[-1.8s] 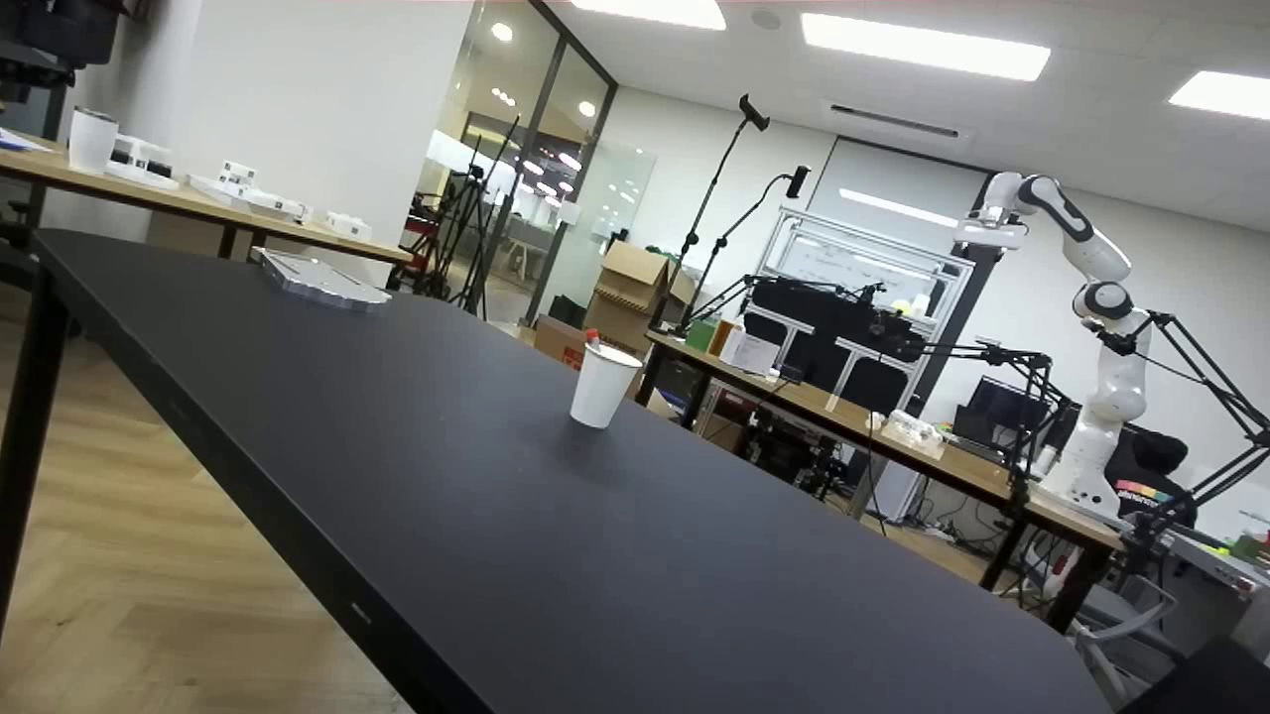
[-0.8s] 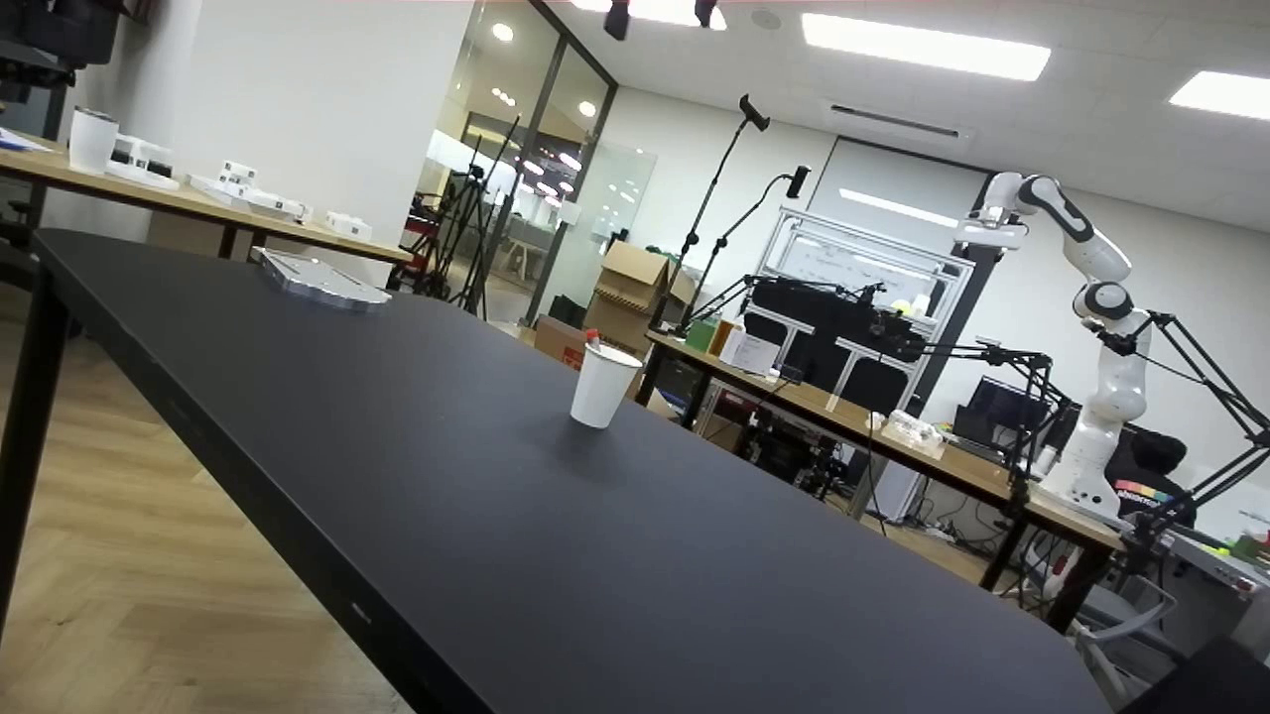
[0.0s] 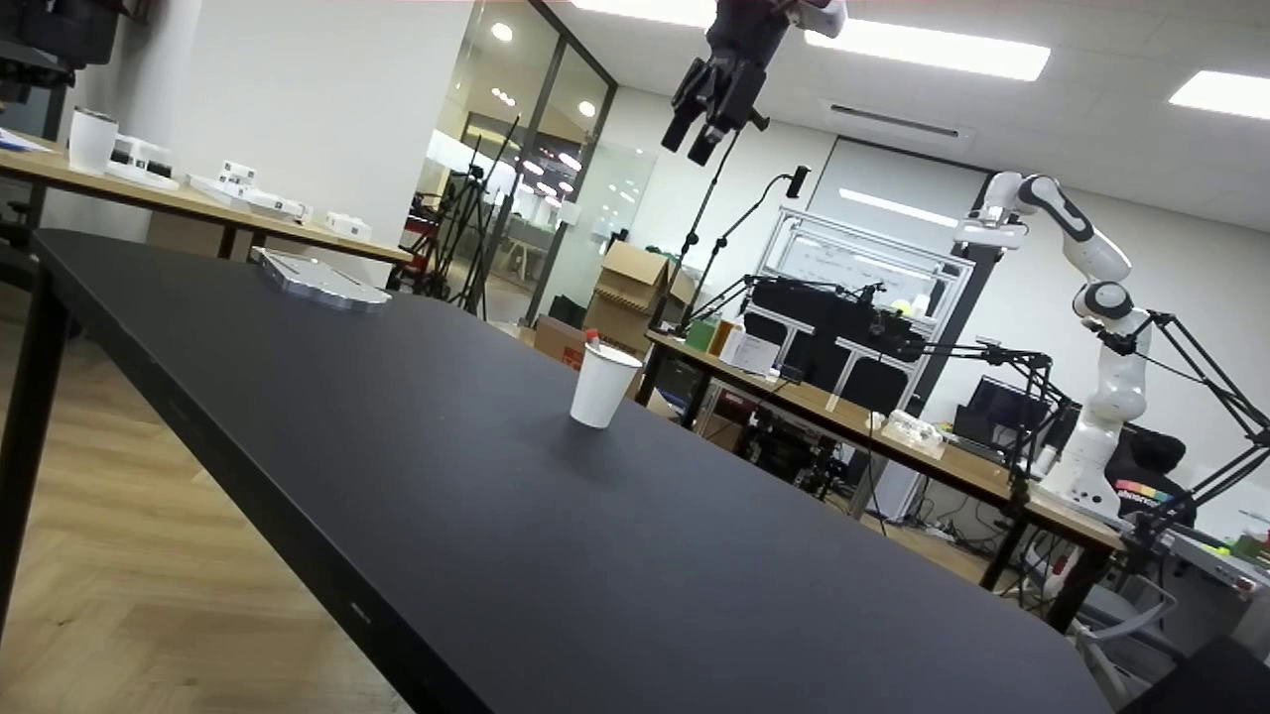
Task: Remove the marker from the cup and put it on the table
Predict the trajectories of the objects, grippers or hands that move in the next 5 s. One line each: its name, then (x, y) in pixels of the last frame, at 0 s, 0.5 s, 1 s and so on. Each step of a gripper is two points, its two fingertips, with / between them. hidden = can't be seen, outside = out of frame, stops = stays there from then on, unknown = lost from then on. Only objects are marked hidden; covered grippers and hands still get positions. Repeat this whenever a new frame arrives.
gripper: (696, 163)/(670, 151) (698, 164)/(672, 151) (696, 173)/(672, 160) (683, 259)/(681, 242) (632, 321)/(643, 308) (602, 321)/(620, 309) (594, 319)/(614, 306) (593, 324)/(612, 310) (583, 331)/(602, 316) (581, 337)/(600, 322) (579, 340)/(596, 327)

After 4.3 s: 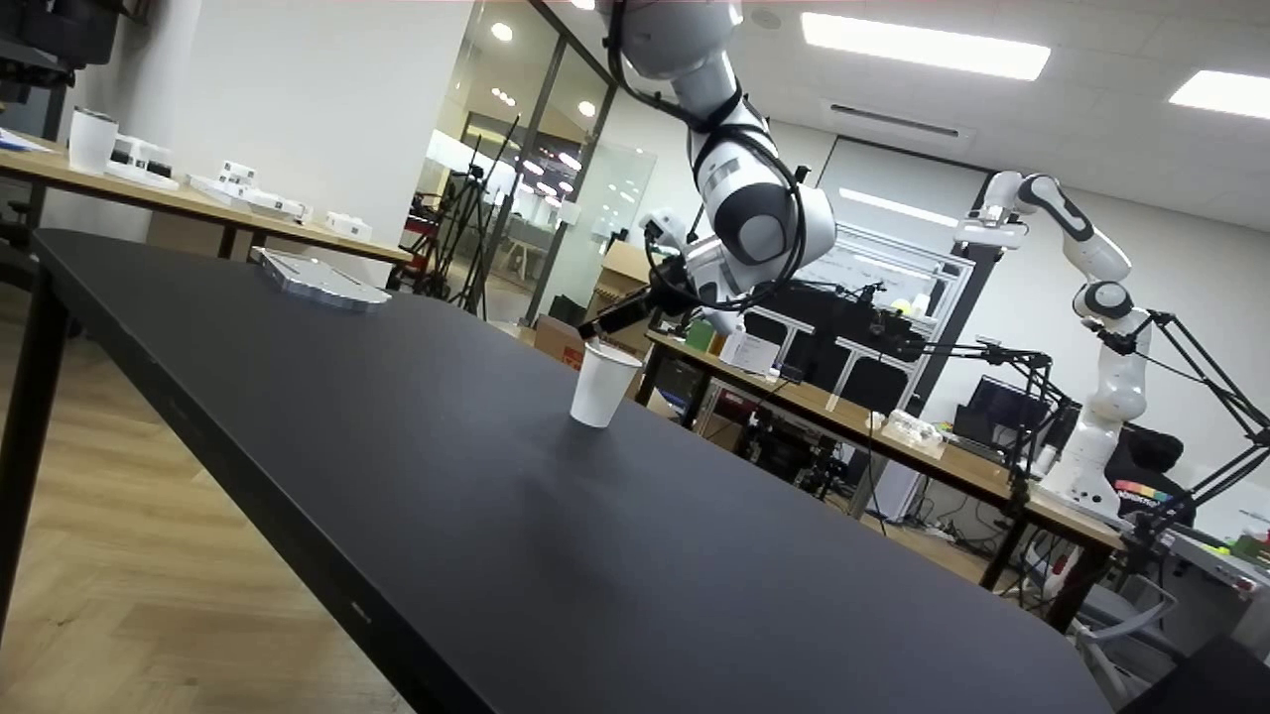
marker with red cap: (597, 375) (598, 374) (599, 373) (600, 371) (607, 347) (604, 280) (595, 248) (582, 279) (559, 308) (532, 339) (496, 365)
gripper: (581, 335)/(600, 320) (581, 339)/(600, 324) (577, 339)/(588, 331) (582, 334)/(586, 331) (589, 314)/(593, 310) (590, 230)/(593, 227) (578, 203)/(579, 199) (560, 259)/(557, 254) (539, 291)/(535, 286) (507, 329)/(502, 323) (463, 358)/(458, 353)

